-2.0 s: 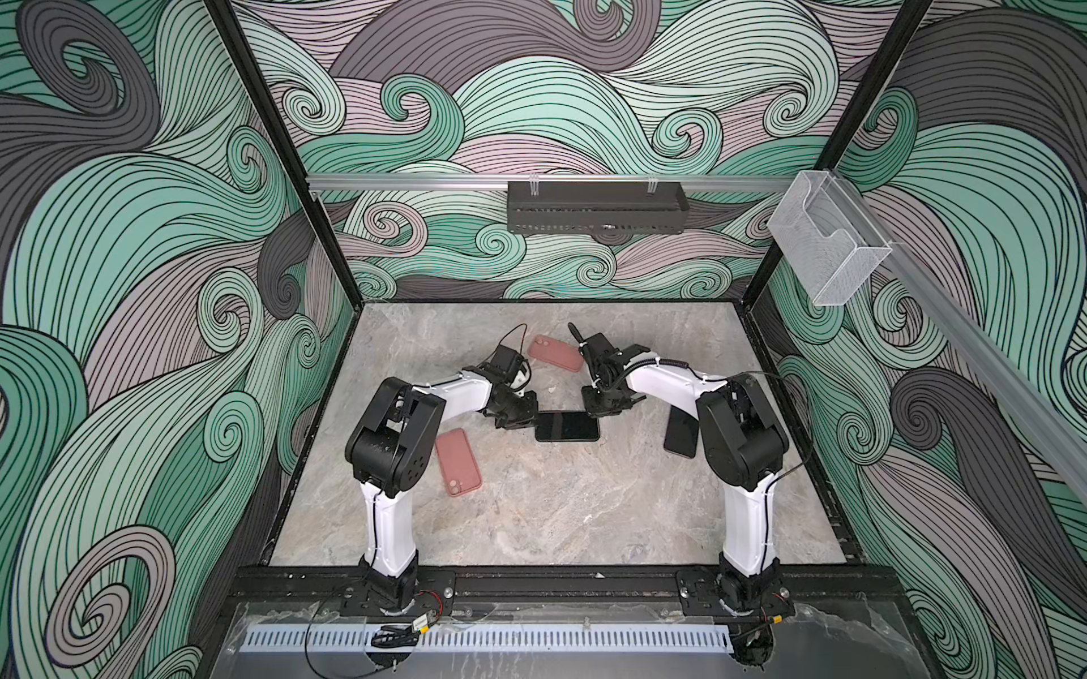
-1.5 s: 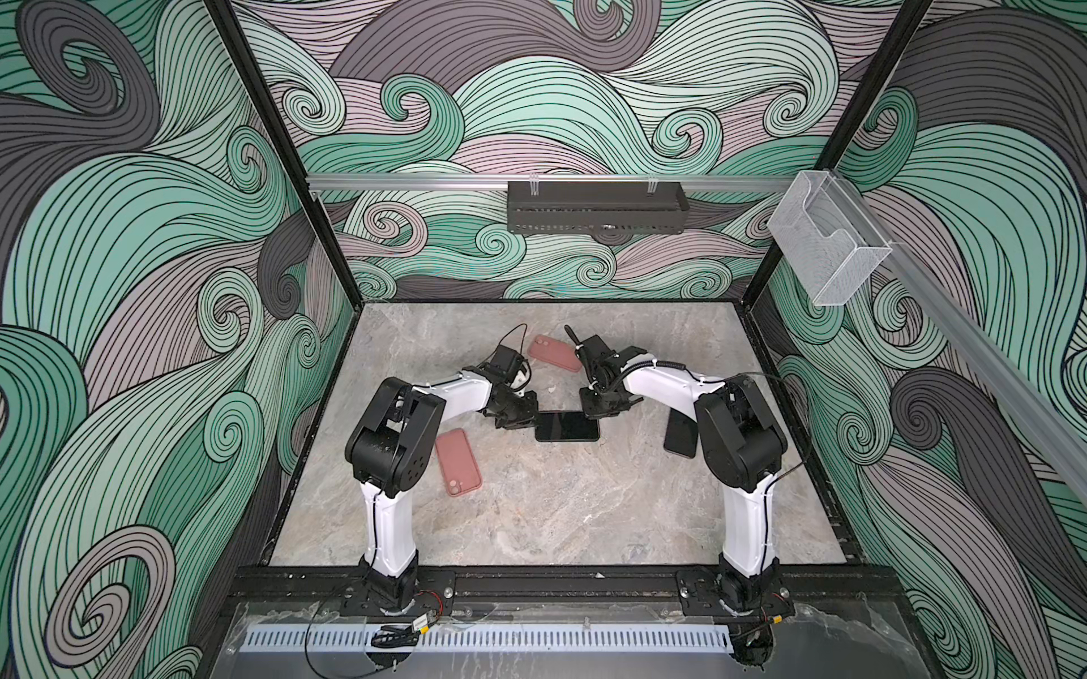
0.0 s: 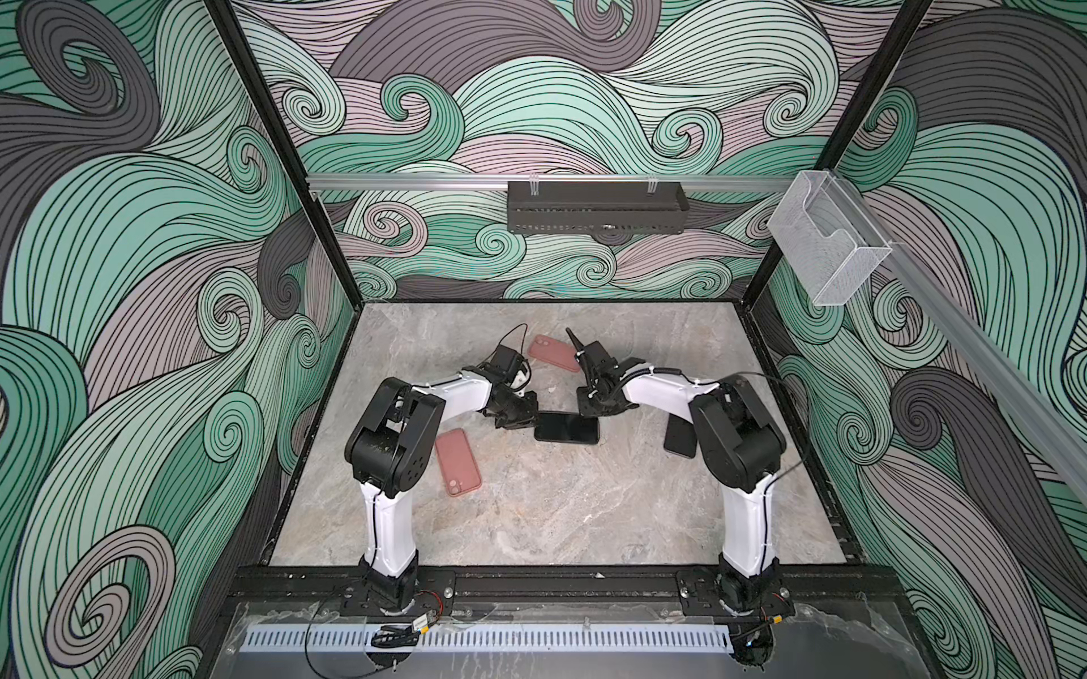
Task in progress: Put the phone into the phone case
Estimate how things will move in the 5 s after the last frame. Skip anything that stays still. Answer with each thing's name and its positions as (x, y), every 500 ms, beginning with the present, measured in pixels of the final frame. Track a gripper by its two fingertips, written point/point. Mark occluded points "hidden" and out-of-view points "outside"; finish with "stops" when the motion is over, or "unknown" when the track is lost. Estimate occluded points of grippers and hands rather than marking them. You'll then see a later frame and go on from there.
robot's right gripper: (591, 413)/(596, 413) (589, 407)/(594, 406) (603, 429)/(612, 428) (613, 447)/(621, 446) (598, 428)/(605, 427) (600, 431)/(606, 430) stops

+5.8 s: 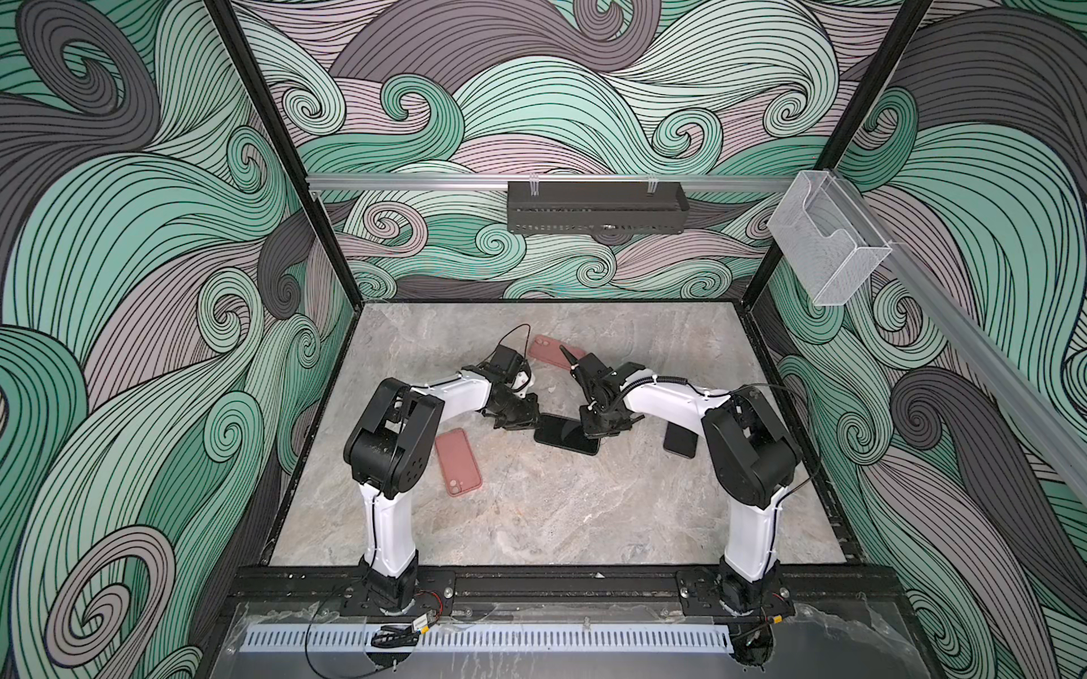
black phone: (567, 435) (567, 435) (567, 435) (567, 437) (567, 438) (566, 441) (564, 443) (564, 443) (564, 443) (571, 438) (590, 407)
robot's left gripper: (536, 427)/(544, 425) (536, 427)/(544, 425) (536, 427)/(544, 425) (537, 427)/(544, 425) (524, 419)/(542, 415) (477, 409)/(503, 402) (440, 423)/(478, 411) (431, 430)/(470, 418) stops
robot's right gripper: (600, 438)/(604, 437) (600, 438)/(604, 437) (599, 438)/(603, 438) (591, 421)/(595, 420) (592, 433)/(607, 429) (566, 439)/(590, 418) (555, 452)/(577, 429) (556, 454)/(578, 432) (558, 454)/(579, 435) (559, 453)/(580, 435) (584, 420)/(608, 408)

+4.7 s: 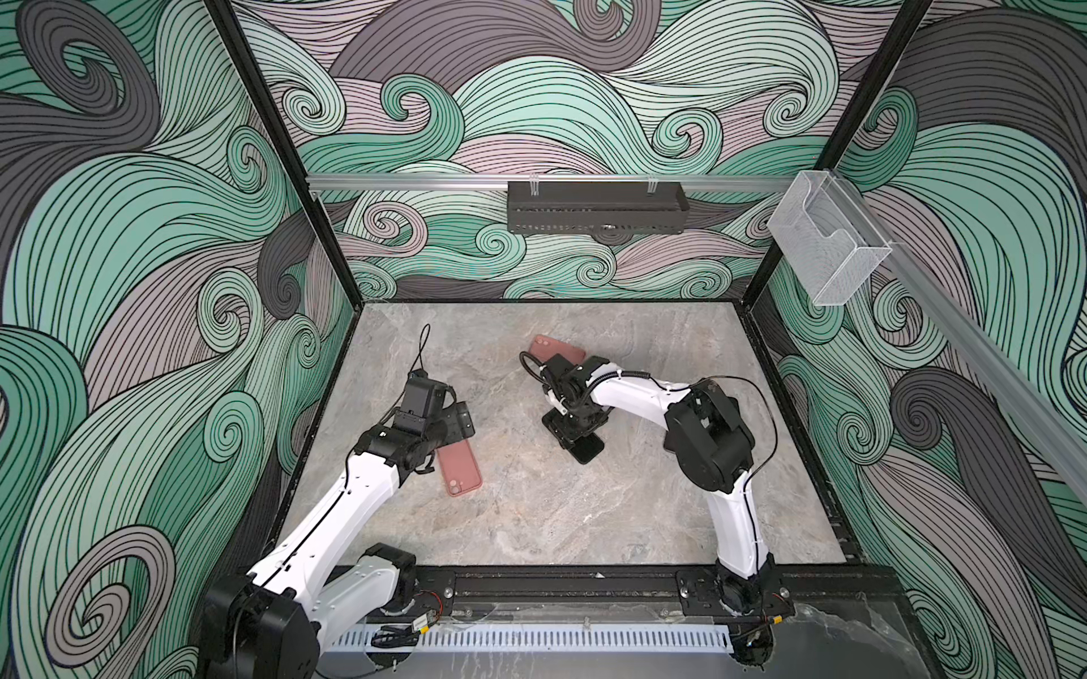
black phone: (574, 436) (601, 387) (611, 356) (605, 348) stops
robot's right gripper: (566, 445)/(588, 429) (590, 394)/(616, 385) (600, 359)/(626, 357) (594, 350)/(619, 351) (599, 348)/(623, 350) (599, 344)/(623, 347) (597, 342)/(620, 346) (594, 341)/(619, 346) (595, 340)/(622, 343) (570, 337)/(586, 330) (551, 355)/(563, 348)

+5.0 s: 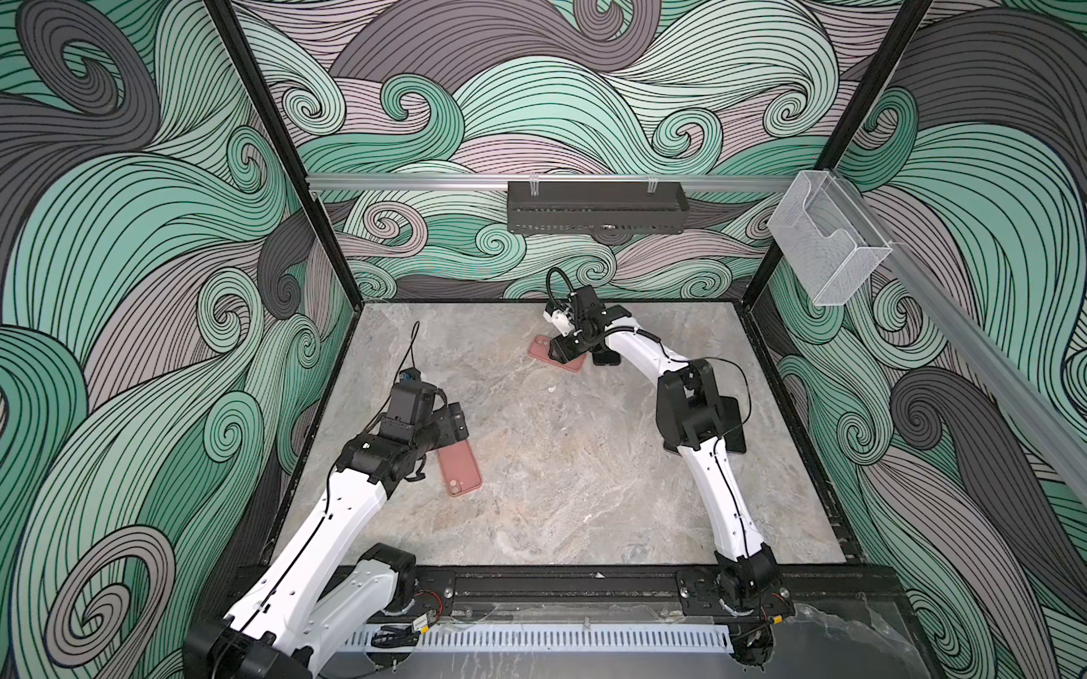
pink phone case: (557, 353) (557, 353) (557, 353) (556, 362) (553, 379) (556, 417) (561, 443) stops
robot's left gripper: (422, 427)/(461, 415) (421, 427)/(461, 415) (421, 427)/(461, 415) (422, 428)/(461, 416) (428, 428)/(466, 415) (428, 430)/(465, 417) (441, 430)/(475, 418) (458, 434)/(488, 425) (503, 425)/(522, 423) (519, 434)/(536, 433) (529, 438)/(543, 437)
robot's right gripper: (551, 355)/(563, 348) (549, 359)/(560, 352) (552, 367)/(560, 362) (557, 368)/(558, 367) (555, 390)/(555, 390) (557, 429)/(558, 429) (563, 466)/(565, 462) (562, 459)/(575, 447) (589, 465)/(606, 462) (587, 463)/(603, 464) (579, 455)/(594, 456)

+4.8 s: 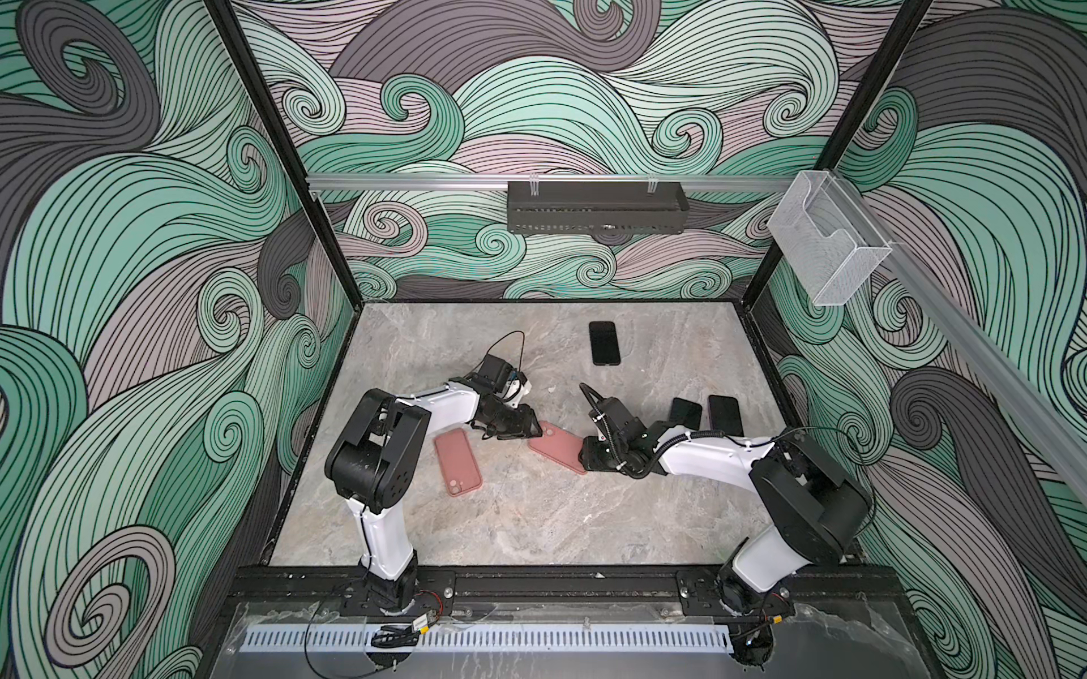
robot's left gripper: (527, 435)/(541, 434) (528, 449)/(542, 447) (527, 451)/(541, 447) (527, 446)/(541, 442) (528, 439)/(542, 436) (517, 440)/(535, 435) (525, 438)/(539, 435) (529, 433)/(543, 430) (531, 432)/(544, 428) (528, 431)/(546, 426) (498, 411)/(533, 408)
robot's right gripper: (580, 458)/(596, 459) (578, 444)/(593, 446) (574, 431)/(588, 432) (575, 429)/(589, 429) (580, 434)/(595, 435) (580, 435)/(595, 436) (582, 440)/(596, 441) (581, 443)/(595, 444) (582, 445)/(596, 446) (581, 444)/(606, 445) (622, 426)/(655, 427)

